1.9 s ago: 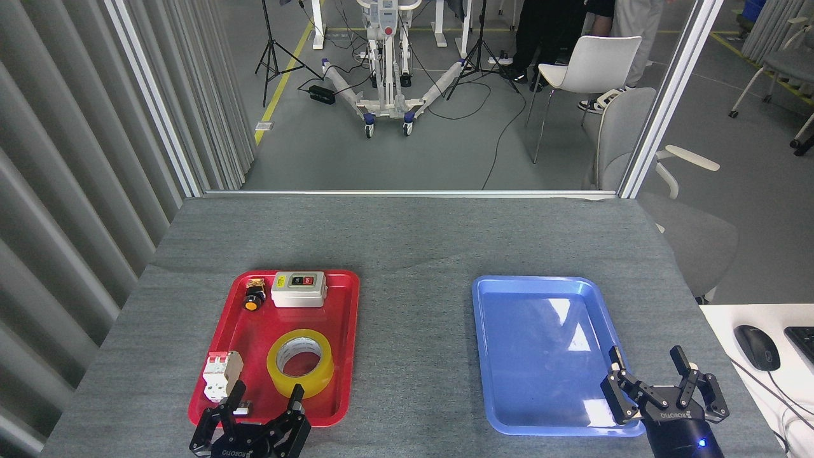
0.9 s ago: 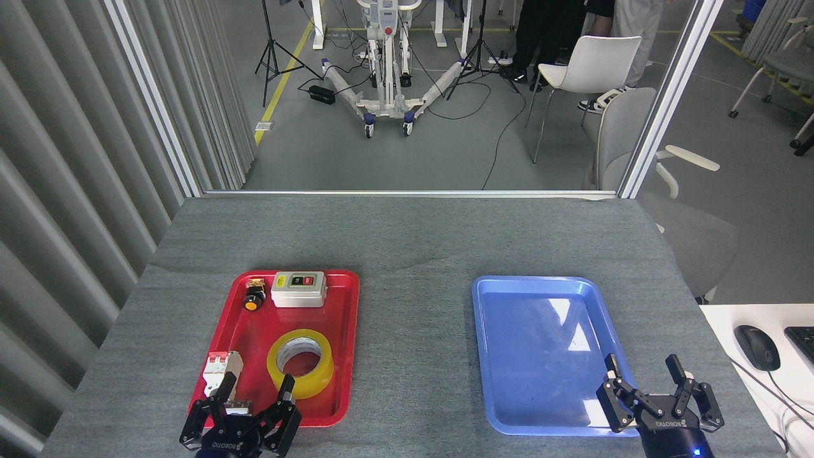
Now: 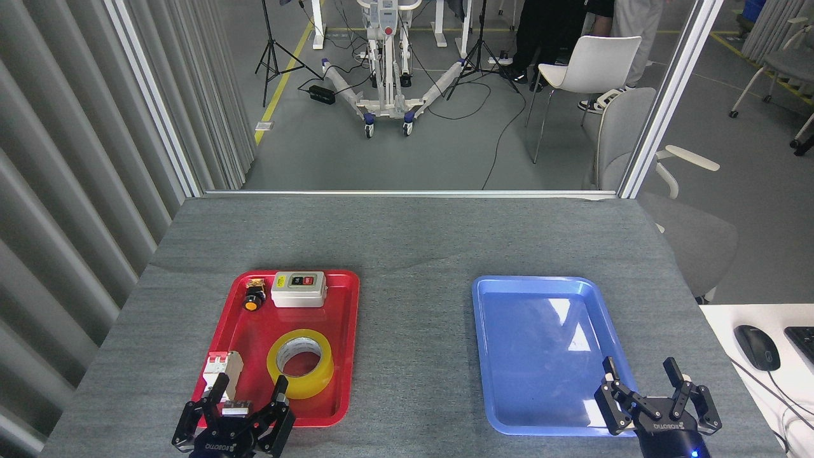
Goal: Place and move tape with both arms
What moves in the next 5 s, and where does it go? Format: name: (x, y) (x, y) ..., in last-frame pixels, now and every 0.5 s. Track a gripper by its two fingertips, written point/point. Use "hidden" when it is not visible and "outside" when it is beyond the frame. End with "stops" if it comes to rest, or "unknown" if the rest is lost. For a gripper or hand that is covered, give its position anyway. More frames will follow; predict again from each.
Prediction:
robot's left gripper: (226, 372)/(280, 373) (219, 373)/(274, 373) (219, 365)/(274, 365) (231, 363)/(284, 363) (250, 320)/(299, 318) (250, 310)/(294, 302) (245, 290)/(288, 287) (265, 322)/(307, 320) (259, 342)/(303, 342) (274, 352)/(313, 353) (268, 351)/(310, 351)

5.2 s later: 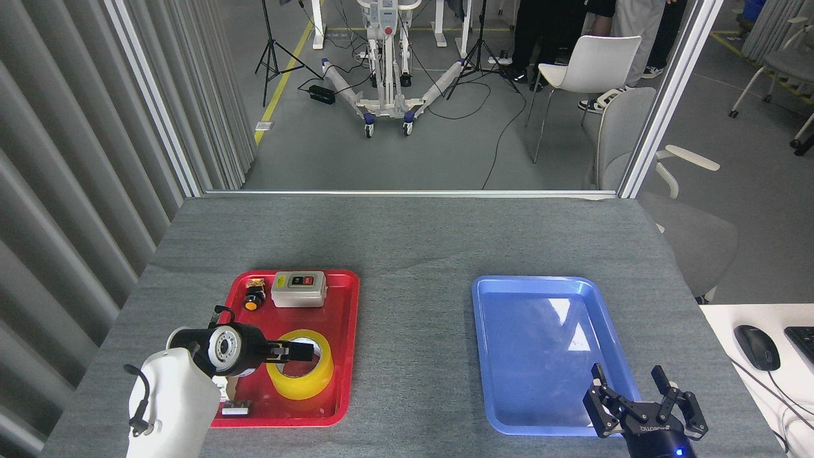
yellow tape roll: (300, 364) (300, 364) (300, 364) (300, 364) (303, 364) (306, 361) (306, 356) (302, 305) (315, 290) (380, 341) (451, 359)
robot's left gripper: (268, 350)/(309, 350) (263, 349)/(304, 349) (263, 360)/(299, 359) (267, 354)/(294, 353) (273, 353)/(290, 353) (278, 352)/(290, 352) (281, 349)/(283, 349) (278, 300)/(278, 300) (285, 283)/(285, 283) (360, 336)/(360, 336) (441, 356)/(441, 356)
robot's right gripper: (653, 366)/(597, 365) (647, 363)/(592, 363) (647, 362)/(592, 363) (643, 360)/(588, 361) (642, 356)/(586, 357) (642, 358)/(586, 359) (642, 358)/(587, 359) (642, 354)/(586, 356) (644, 354)/(589, 355) (648, 341)/(595, 340) (614, 341)/(578, 342)

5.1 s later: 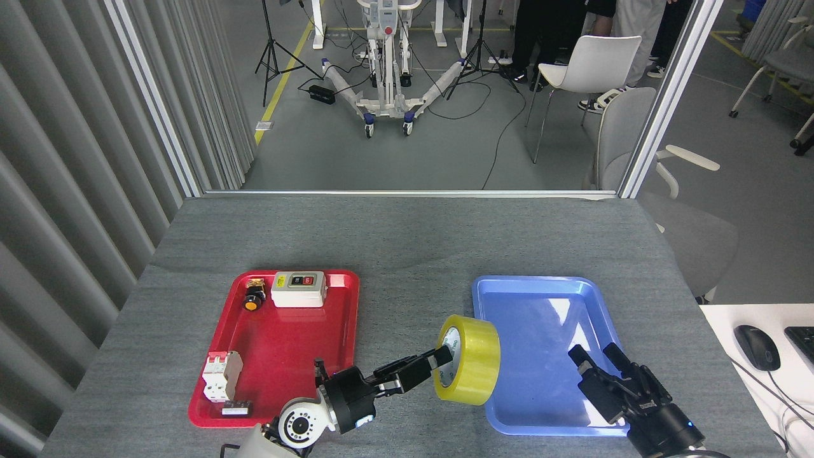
yellow tape roll: (467, 360) (458, 344) (451, 362) (451, 365) (452, 364) (452, 364) (453, 365) (452, 363) (450, 362) (445, 358) (440, 356)
robot's left gripper: (447, 350)/(447, 350) (443, 341)/(443, 341) (438, 360)/(438, 360) (438, 362)/(438, 362) (438, 359)/(438, 359) (439, 360)/(439, 360) (438, 359)/(438, 359) (438, 357)/(438, 357) (437, 357)/(437, 357) (432, 355)/(432, 355) (426, 353)/(426, 353)
robot's right gripper: (605, 347)/(575, 350) (596, 372)/(586, 388) (604, 331)/(591, 345) (613, 349)/(601, 352) (555, 364)/(556, 369) (525, 393)/(531, 406) (492, 365)/(498, 391) (455, 359)/(457, 389) (437, 353)/(439, 380) (439, 354)/(439, 372) (441, 356)/(442, 368)

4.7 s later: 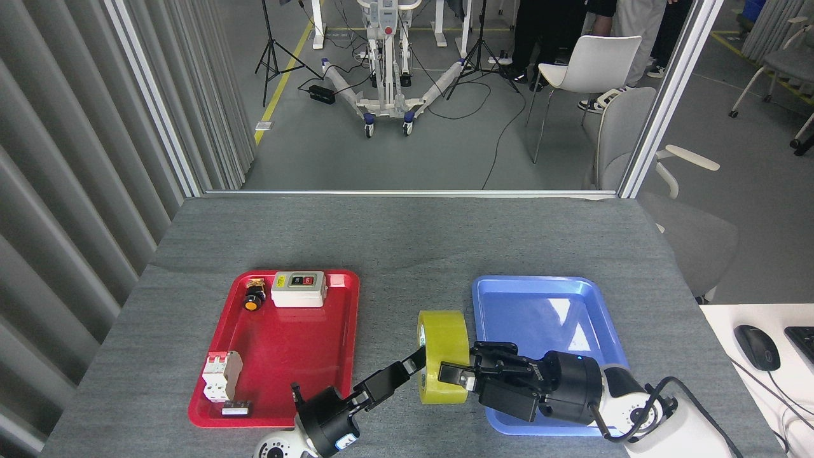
yellow tape roll: (443, 356) (439, 356) (438, 359) (443, 360) (501, 324) (568, 292) (586, 278) (583, 316) (564, 333) (554, 341) (553, 343)
robot's left gripper: (429, 354)/(429, 354) (421, 355)/(423, 352) (405, 355)/(407, 350) (401, 353)/(404, 346) (375, 340)/(379, 329) (279, 300)/(297, 290) (243, 317)/(287, 303) (235, 320)/(288, 316) (242, 325)/(297, 332) (256, 329)/(307, 332) (255, 334)/(305, 335)
robot's right gripper: (441, 354)/(441, 369) (442, 356)/(442, 369) (441, 360)/(441, 372) (440, 364)/(440, 367) (482, 331)/(482, 332) (578, 301)/(578, 302) (565, 279)/(564, 279) (558, 318)/(557, 318) (539, 336)/(537, 335) (536, 336)/(521, 335) (549, 339)/(517, 337)

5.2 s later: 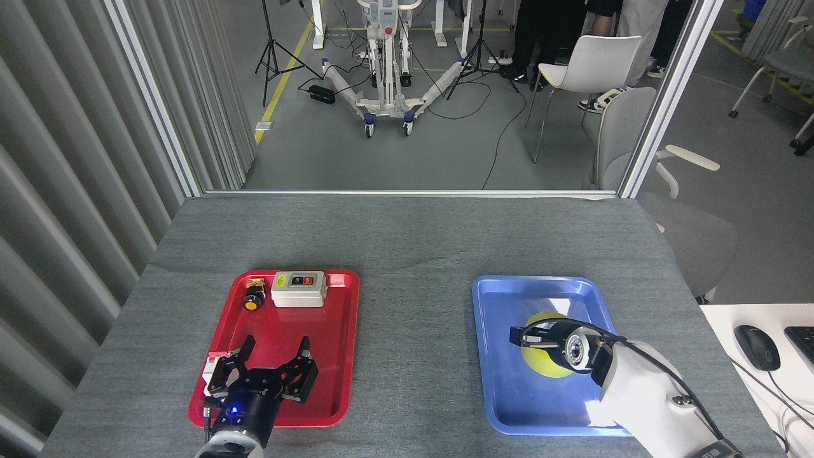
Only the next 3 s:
robot's right gripper: (554, 336)/(513, 333) (574, 278)/(530, 279) (626, 300)/(573, 300) (674, 340)/(616, 339) (680, 362)/(621, 362) (654, 354)/(598, 357) (645, 347)/(590, 349)

